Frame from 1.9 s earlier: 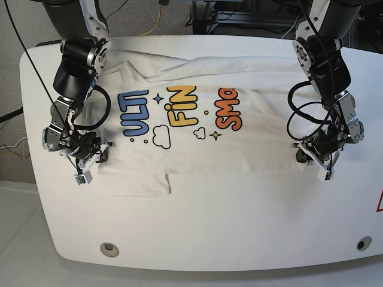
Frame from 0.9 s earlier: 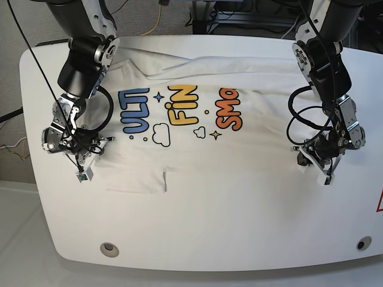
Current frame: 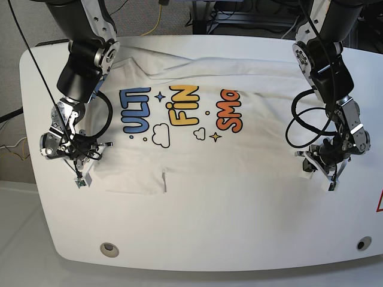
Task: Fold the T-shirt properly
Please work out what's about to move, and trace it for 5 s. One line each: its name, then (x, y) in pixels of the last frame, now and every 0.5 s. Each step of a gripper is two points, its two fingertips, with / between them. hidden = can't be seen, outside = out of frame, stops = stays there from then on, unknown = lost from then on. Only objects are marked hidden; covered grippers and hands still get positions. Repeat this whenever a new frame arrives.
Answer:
white printed T-shirt: (196, 118) (195, 124) (196, 134) (197, 137) (196, 133) (195, 129) (193, 125) (191, 121) (176, 113) (166, 110) (164, 108)
robot's left gripper: (307, 172)/(306, 172) (305, 178)/(304, 178) (308, 194)/(307, 193) (313, 185)/(312, 185) (313, 176)/(312, 176) (322, 176)/(320, 175) (324, 174)/(323, 174) (322, 160)/(321, 160) (332, 153)/(331, 153) (329, 145)/(328, 144) (327, 138)/(326, 137)
robot's right gripper: (99, 156)/(98, 156) (98, 164)/(97, 164) (96, 172)/(95, 172) (87, 173)/(85, 174) (79, 168)/(78, 168) (76, 156)/(75, 156) (71, 157)/(69, 157) (67, 147)/(65, 147) (59, 137)/(58, 137) (68, 119)/(67, 120) (74, 101)/(72, 101)

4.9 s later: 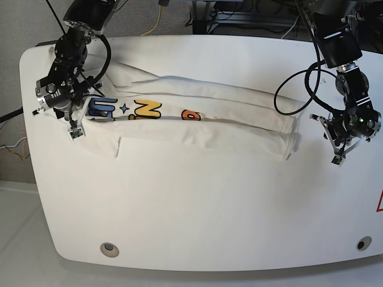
white printed T-shirt: (165, 109) (164, 106) (163, 105) (163, 104) (168, 104) (171, 104) (171, 104) (171, 104) (171, 104) (171, 104) (173, 108)
robot's left gripper: (327, 139)/(326, 138) (327, 138)/(326, 138) (323, 142)/(322, 142) (323, 139)/(322, 138) (325, 141)/(321, 139) (331, 159)/(315, 152) (324, 175)/(307, 168) (293, 154)/(278, 148) (278, 144)/(278, 144) (273, 135)/(272, 135) (273, 134)/(273, 134)
robot's right gripper: (74, 105)/(72, 105) (73, 88)/(72, 89) (67, 82)/(66, 83) (75, 79)/(73, 79) (86, 77)/(58, 89) (85, 86)/(57, 98) (84, 91)/(56, 102) (91, 87)/(63, 99) (91, 87)/(63, 99) (93, 84)/(65, 95) (102, 81)/(75, 91)

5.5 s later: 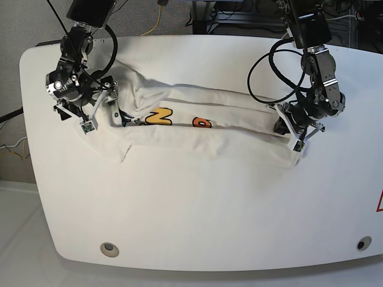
white printed T-shirt: (178, 117) (189, 121) (194, 121) stops
robot's left gripper: (278, 131)/(277, 131) (291, 129)/(290, 129) (298, 123)/(298, 123) (299, 123)/(298, 122) (299, 123)/(298, 123) (312, 131)/(312, 131) (323, 147)/(322, 147) (322, 143)/(321, 142) (326, 142)/(325, 142) stops
robot's right gripper: (111, 97)/(85, 106) (111, 108)/(85, 117) (115, 113)/(90, 126) (113, 117)/(89, 130) (105, 122)/(80, 135) (92, 137)/(65, 151) (87, 147)/(59, 161) (106, 157)/(79, 165) (107, 161)/(82, 163) (110, 157)/(86, 156) (119, 153)/(95, 153)

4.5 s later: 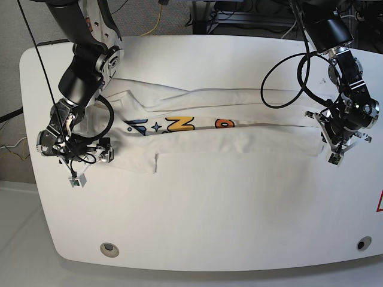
white printed T-shirt: (196, 121) (196, 121) (195, 121) (194, 121) (194, 121) (188, 122) (183, 122) (183, 120) (182, 118) stops
robot's left gripper: (326, 142)/(325, 142) (326, 142)/(325, 142) (325, 138)/(324, 138) (325, 138)/(324, 138) (325, 138)/(324, 138) (324, 138)/(324, 138) (324, 138)/(323, 138) (322, 137)/(321, 137) (321, 137)/(320, 136) (315, 132)/(314, 132) (315, 131)/(314, 131)
robot's right gripper: (110, 157)/(86, 156) (119, 153)/(95, 153) (119, 154)/(102, 154) (113, 152)/(112, 152) (106, 153)/(105, 153) (98, 151)/(97, 151) (90, 148)/(89, 148) (93, 137)/(91, 138) (92, 124)/(90, 124) (88, 115)/(87, 116) (90, 103)/(89, 104)

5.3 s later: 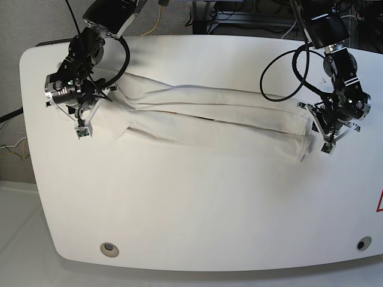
white printed T-shirt: (181, 115) (181, 115) (181, 115) (181, 115) (181, 115) (181, 115) (189, 124) (192, 127) stops
robot's left gripper: (315, 131)/(314, 131) (315, 131)/(315, 131) (315, 131)/(315, 131) (317, 132)/(316, 132) (316, 132)/(316, 132) (329, 141)/(328, 140) (348, 145)/(347, 145) (353, 144)/(352, 144) (352, 134)/(343, 132) (365, 137)/(342, 135) (352, 128)/(329, 127)
robot's right gripper: (91, 104)/(89, 104) (106, 100)/(72, 106) (96, 111)/(68, 116) (83, 115)/(81, 116) (87, 106)/(86, 106) (101, 102)/(100, 103) (114, 113)/(114, 113) (117, 118)/(116, 118) stops

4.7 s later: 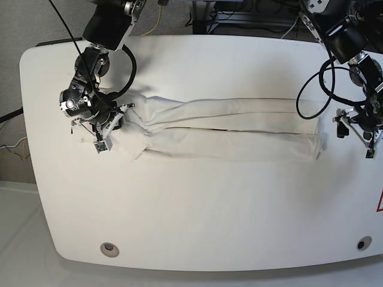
robot's left gripper: (363, 139)/(340, 137) (352, 133)/(329, 131) (359, 142)/(337, 140) (352, 145)/(329, 144) (344, 148)/(321, 147) (331, 137)/(309, 136) (338, 136)/(316, 136) (341, 136)/(320, 136) (336, 136)/(315, 135) (329, 129)/(309, 129) (328, 130)/(309, 131)

